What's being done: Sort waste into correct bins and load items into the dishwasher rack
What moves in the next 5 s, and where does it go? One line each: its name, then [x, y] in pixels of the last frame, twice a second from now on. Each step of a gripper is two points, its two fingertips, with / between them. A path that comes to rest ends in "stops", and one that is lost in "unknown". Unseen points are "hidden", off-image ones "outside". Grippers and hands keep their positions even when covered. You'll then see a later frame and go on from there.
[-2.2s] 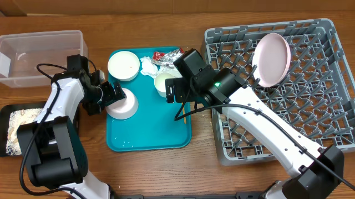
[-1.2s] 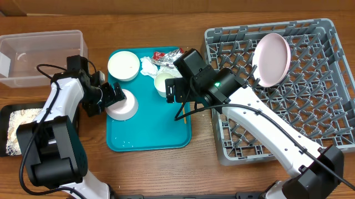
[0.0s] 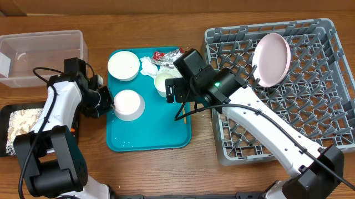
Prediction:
pink bowl: [129, 105] [129, 105] [129, 105] [129, 105] [136, 114] [145, 123] stops
robot's left gripper: [111, 109]/[114, 107] [108, 90]/[112, 88] [107, 82]/[113, 79] [111, 87]/[111, 87] [122, 95]/[122, 95] [138, 107]/[138, 107] [114, 116]/[129, 109] [98, 125]/[120, 114] [108, 121]/[108, 121] [114, 125]/[114, 125] [120, 127]/[120, 127]
robot's right gripper: [169, 91]/[197, 88] [169, 91]/[197, 88] [169, 91]/[197, 89] [169, 91]/[197, 88] [169, 91]/[197, 88] [169, 91]/[197, 88] [169, 91]/[197, 88] [168, 94]/[197, 91] [175, 112]/[177, 112] [171, 114]/[171, 114] [164, 124]/[164, 124]

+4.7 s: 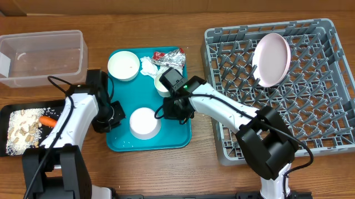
pink bowl: [145, 123] [145, 123] [145, 123] [145, 123] [146, 124] [146, 125] [146, 128] [145, 135] [145, 142] [145, 145] [145, 146]
white bowl: [124, 66] [124, 66] [124, 66] [124, 66] [124, 66] [124, 66] [123, 67] [122, 70] stops
robot's left gripper: [118, 126]/[118, 126] [120, 126]/[120, 126] [123, 124]/[123, 124] [127, 125]/[128, 125] [126, 119]/[126, 119] [127, 116]/[127, 115] [133, 117]/[133, 117] [139, 120]/[139, 120] [140, 123]/[140, 123] [140, 130]/[140, 130] [142, 135]/[142, 135]
robot's right gripper: [170, 117]/[170, 117] [163, 126]/[163, 126] [167, 127]/[167, 127] [162, 129]/[162, 129] [167, 125]/[167, 125] [165, 120]/[165, 120] [161, 124]/[161, 124] [159, 126]/[159, 126] [158, 128]/[158, 128] [162, 127]/[162, 127] [177, 119]/[186, 120]

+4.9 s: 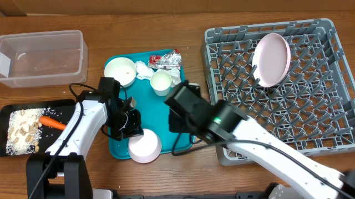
robot's left gripper: [143, 134]/[143, 134] [140, 119]/[140, 119] [137, 128]/[137, 128] [138, 135]/[138, 134] [123, 116]/[135, 111] [120, 118]/[135, 111] [119, 118]/[136, 110] [119, 118]/[136, 110] [119, 118]/[135, 110] [122, 120]/[137, 113] [127, 123]/[142, 116]
robot's right gripper: [175, 120]/[179, 120] [183, 120]/[193, 120] [176, 126]/[194, 126] [170, 136]/[201, 135] [162, 153]/[189, 163] [161, 154]/[181, 172] [156, 156]/[173, 174] [154, 153]/[168, 171] [150, 152]/[164, 169] [148, 149]/[160, 166] [148, 150]/[157, 163]

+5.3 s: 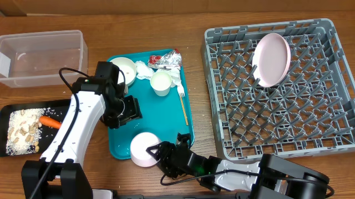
pink bowl: [146, 149] [143, 148] [152, 140] [171, 130] [211, 91] [291, 79] [319, 79] [308, 75] [307, 78] stops
robot's left gripper: [126, 123]/[141, 117] [124, 123]/[139, 117] [122, 124]/[135, 119] [121, 123]/[133, 119] [120, 125]/[133, 120] [120, 126]/[133, 121] [120, 125]/[133, 121] [119, 127]/[134, 121] [120, 126]/[134, 121] [122, 121]/[136, 116] [110, 126]/[125, 120]
robot's right gripper: [149, 150]/[156, 161] [145, 151]/[152, 157] [155, 144]/[163, 149] [169, 136]/[181, 139] [209, 98]/[220, 104] [286, 82]/[291, 93] [322, 81]/[321, 92] [317, 74]/[315, 95] [351, 53]/[352, 82] [320, 43]/[336, 66] [233, 68]/[261, 76]

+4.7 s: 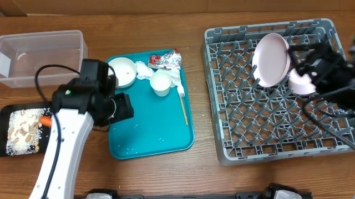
robot's left gripper: [117, 117]/[133, 111] [101, 131]/[127, 122] [93, 128]/[123, 116] [84, 125]/[111, 108] [96, 104]/[115, 91] [103, 95]/[116, 81] [108, 86]/[121, 71] [115, 89]/[128, 75] [116, 92]/[127, 80] [115, 92]/[125, 81] [118, 89]/[122, 84]
robot's right gripper: [289, 51]/[309, 68] [199, 82]/[231, 85] [168, 98]/[198, 99] [161, 90]/[190, 91] [179, 79]/[208, 83] [182, 77]/[211, 82] stops

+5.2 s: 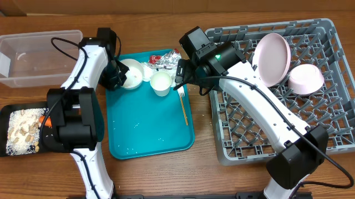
white bowl: [128, 74] [126, 81] [126, 89] [130, 103] [149, 115] [163, 118] stops
robot's left gripper: [120, 87]/[121, 86] [116, 92]/[116, 92] [110, 97]/[110, 97] [112, 115]/[112, 115] [136, 128]/[136, 127] [145, 126]/[148, 124] [140, 132]/[147, 129] [121, 115]/[133, 109] [69, 137]/[93, 113] [65, 138]/[90, 114] [65, 137]/[90, 113]
robot's right gripper: [182, 77]/[211, 82] [182, 77]/[211, 82] [182, 77]/[211, 82] [182, 77]/[211, 82] [182, 77]/[211, 82] [182, 77]/[211, 82] [182, 77]/[211, 82] [182, 77]/[211, 82] [174, 76]/[201, 82] [166, 87]/[194, 92] [177, 98]/[205, 106]

